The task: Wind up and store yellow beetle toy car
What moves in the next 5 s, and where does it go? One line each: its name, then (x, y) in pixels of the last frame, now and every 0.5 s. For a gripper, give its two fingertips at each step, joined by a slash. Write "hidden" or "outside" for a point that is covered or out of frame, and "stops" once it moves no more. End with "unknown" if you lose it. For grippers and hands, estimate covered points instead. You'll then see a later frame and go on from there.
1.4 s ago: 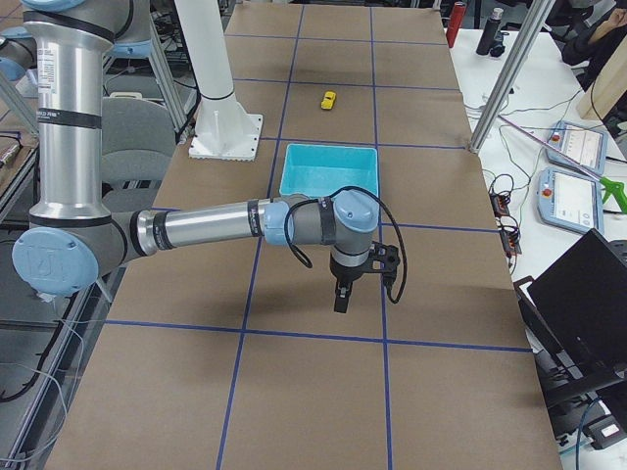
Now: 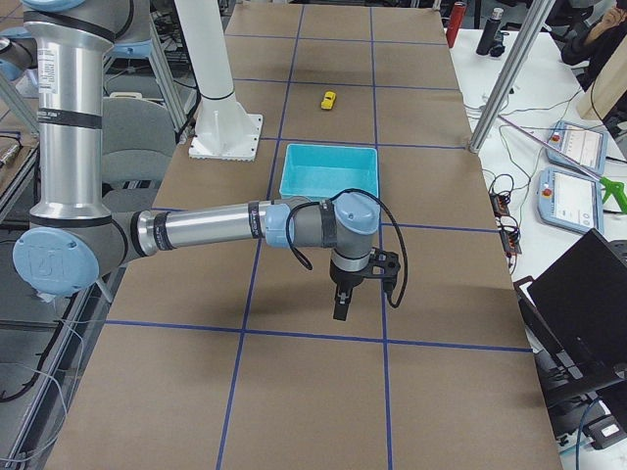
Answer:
robot's left gripper: outside (368, 1)/(361, 8) (377, 36)/(364, 44) (368, 65)/(351, 73) (347, 82)/(327, 86) (333, 95)/(313, 94) (331, 98)/(311, 97) (338, 101)/(318, 100) stops

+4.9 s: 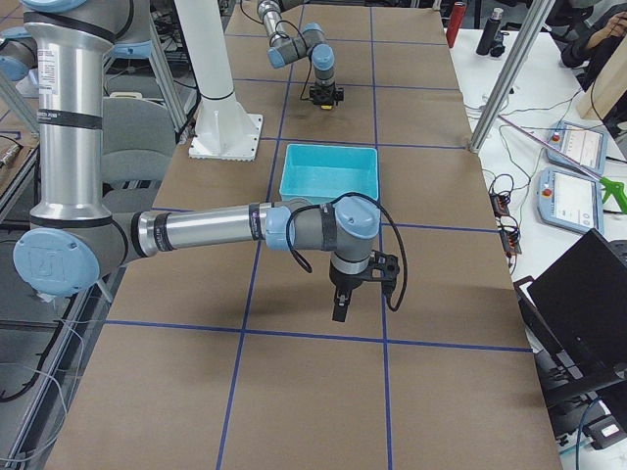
yellow beetle toy car: (328, 100) (332, 95) (336, 91) (341, 86) (343, 83) (346, 79) (348, 77) (349, 80) stops
robot's left gripper: (338, 103)/(321, 102) (337, 105)/(323, 104) (336, 104)/(326, 103) (348, 90)/(337, 90) (351, 84)/(341, 84) (353, 83)/(342, 82) (355, 83)/(344, 83) (356, 86)/(346, 86) stops

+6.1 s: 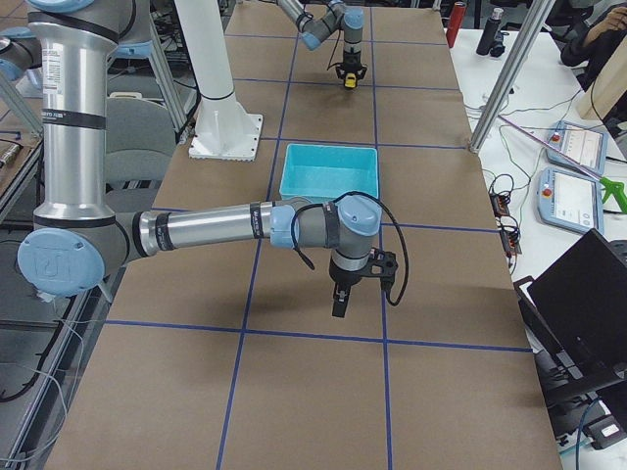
yellow beetle toy car: (351, 80) (350, 78) (349, 76) (349, 74) (349, 72) (348, 70) (348, 68) (348, 66) stops
robot's left gripper: (357, 85)/(347, 85) (357, 83)/(347, 83) (356, 81)/(346, 80) (355, 79)/(345, 78) (356, 77)/(346, 76) (355, 75)/(345, 75) (355, 74)/(345, 73) (354, 71)/(345, 71) stops

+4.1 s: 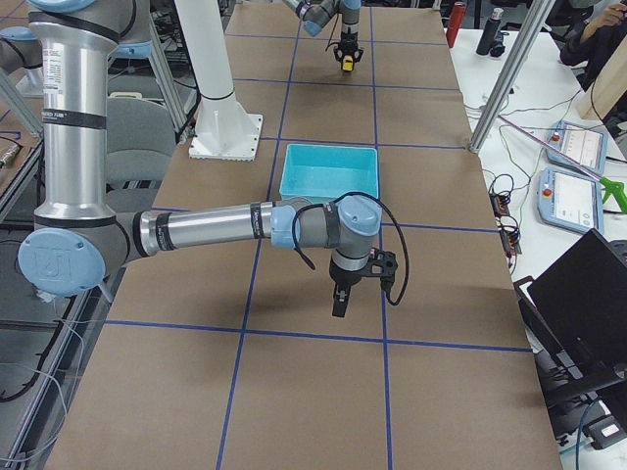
yellow beetle toy car: (348, 64) (347, 62) (347, 61) (346, 64) (345, 70) (344, 76) (335, 111) hidden hidden hidden (327, 146)
robot's left gripper: (354, 69)/(344, 68) (353, 68)/(344, 68) (353, 66)/(344, 66) (353, 66)/(344, 65) (354, 66)/(344, 65) (358, 64)/(341, 63) (358, 63)/(341, 63) (365, 52)/(348, 53) (369, 26)/(356, 33) (367, 5)/(361, 15) outside/(351, 1)
robot's right gripper: (341, 284)/(336, 314) (341, 284)/(336, 314) (341, 284)/(337, 314) (341, 284)/(337, 315) (341, 284)/(337, 315) (341, 284)/(337, 315) (341, 284)/(337, 314) (342, 282)/(338, 313) (361, 258)/(359, 288) (373, 184)/(380, 207) (341, 114)/(353, 132)

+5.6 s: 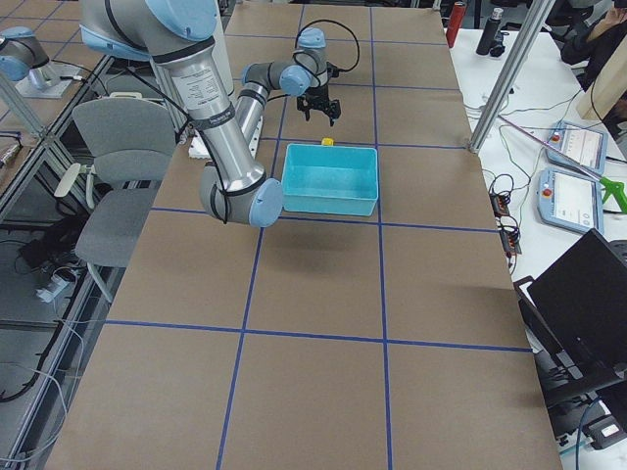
yellow beetle toy car: (327, 146) (327, 146) (327, 146) (327, 146) (327, 146) (336, 132) (348, 116) (353, 113) (345, 146) (341, 162) (337, 176)
robot's right gripper: (310, 120)/(332, 125) (317, 132)/(339, 133) (315, 138)/(337, 139) (315, 141)/(336, 142) (317, 144)/(337, 146) (321, 143)/(332, 144) (331, 108)/(342, 109) (350, 110)/(363, 110) (337, 148)/(351, 148) (334, 172)/(347, 171) (329, 178)/(342, 177)

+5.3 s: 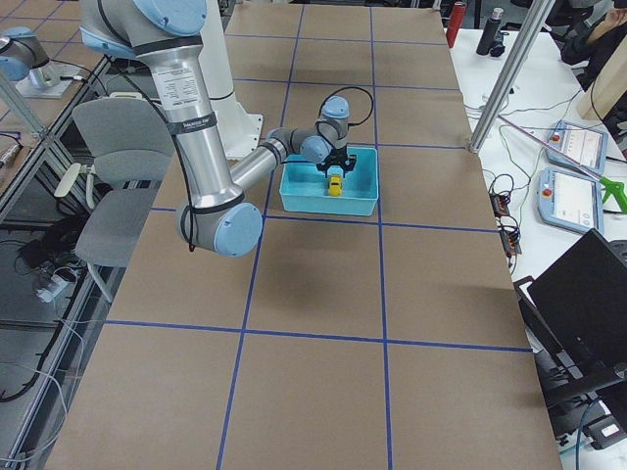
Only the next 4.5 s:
robot's right gripper: (326, 175)/(343, 176) (331, 154)/(355, 157) (369, 141)/(392, 156) (366, 248)/(376, 279) (359, 294)/(360, 329) (374, 286)/(373, 320) (371, 288)/(369, 322) stops

